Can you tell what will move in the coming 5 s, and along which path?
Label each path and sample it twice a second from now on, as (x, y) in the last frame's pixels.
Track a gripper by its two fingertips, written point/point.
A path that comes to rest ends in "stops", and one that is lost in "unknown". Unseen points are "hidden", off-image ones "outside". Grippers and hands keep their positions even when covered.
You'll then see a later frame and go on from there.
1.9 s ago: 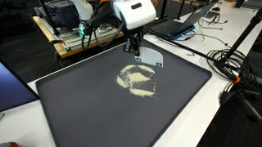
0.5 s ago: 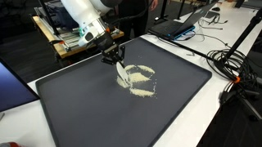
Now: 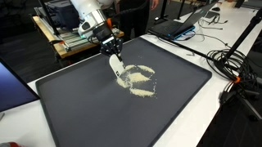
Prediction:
white plastic scraper: (117, 65) (124, 55) (122, 54) (119, 54) (115, 55) (108, 59) (111, 60) (114, 59) (129, 47) (143, 34) (151, 33)
gripper: (120, 62)/(121, 61) (128, 52)/(128, 51) (127, 45)/(128, 45) (122, 48)/(123, 48) (113, 56)/(113, 56) (105, 59)/(106, 58) (107, 60)/(108, 60) (107, 62)/(108, 62) (103, 59)/(104, 59) (126, 28)/(126, 28) (141, 32)/(142, 32)

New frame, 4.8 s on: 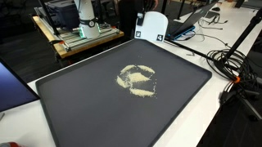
white plastic scraper: (151, 27) (149, 43) (147, 59) (146, 72) (147, 80) (147, 88) (146, 91) (144, 91) (141, 91) (139, 92) (136, 93)
gripper: (140, 25)/(140, 25) (139, 42)/(139, 41) (139, 54)/(140, 54) (139, 68)/(139, 68) (141, 78)/(142, 78) (141, 83)/(142, 82) (140, 83)/(141, 83) (139, 84)/(139, 83) (136, 84)/(136, 83) (132, 85)/(133, 84) (129, 86)/(130, 85)

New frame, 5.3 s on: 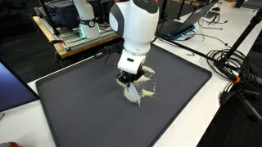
white plastic scraper: (134, 94) (132, 91) (136, 71) (145, 57) (153, 53) (154, 54) (157, 61) (159, 66) (159, 69) (157, 72) (156, 74)
gripper: (128, 86)/(129, 86) (126, 84)/(127, 83) (129, 66)/(129, 66) (137, 52)/(137, 53) (146, 49)/(146, 49) (146, 50)/(146, 50) (150, 57)/(150, 57) (153, 61)/(153, 62) (153, 64)/(153, 64) (152, 67)/(153, 67) (148, 69)/(148, 68)

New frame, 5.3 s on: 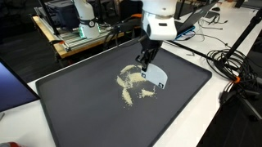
white plastic scraper: (155, 76) (146, 82) (137, 86) (129, 89) (120, 89) (108, 79) (103, 70) (104, 61) (106, 53) (117, 43) (130, 33)
gripper: (144, 71)/(144, 70) (134, 75)/(135, 75) (133, 79)/(134, 78) (127, 81)/(128, 80) (121, 80)/(122, 80) (113, 73)/(113, 73) (109, 65)/(110, 65) (109, 57)/(110, 57) (110, 51)/(111, 51) (108, 41)/(109, 41) (127, 23)/(128, 23)

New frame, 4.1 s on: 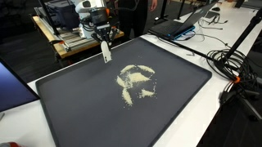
white plastic scraper: (106, 52) (119, 42) (131, 32) (141, 33) (144, 55) (144, 67) (145, 68) (147, 66) (143, 67) (140, 68) (140, 70)
gripper: (109, 51)/(110, 51) (110, 38)/(111, 38) (128, 23)/(128, 23) (134, 31)/(134, 31) (135, 53)/(136, 53) (136, 65)/(136, 65) (136, 68)/(136, 68) (141, 68)/(140, 67) (137, 69)/(137, 69) (135, 72)/(135, 72) (136, 74)/(136, 74)

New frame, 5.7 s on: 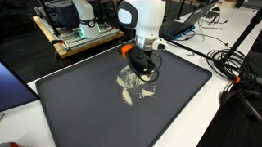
white plastic scraper: (142, 75) (144, 76) (146, 78) (147, 79) (149, 81) (151, 80) (154, 73) (158, 62) (162, 55) (164, 51) (165, 49)
gripper: (138, 78)/(138, 78) (139, 80)/(139, 79) (140, 81)/(140, 81) (142, 83)/(141, 82) (141, 85)/(141, 85) (143, 84)/(143, 84) (145, 77)/(145, 77) (153, 64)/(152, 64) (157, 56)/(157, 56) (160, 52)/(160, 52) (161, 51)/(161, 50)

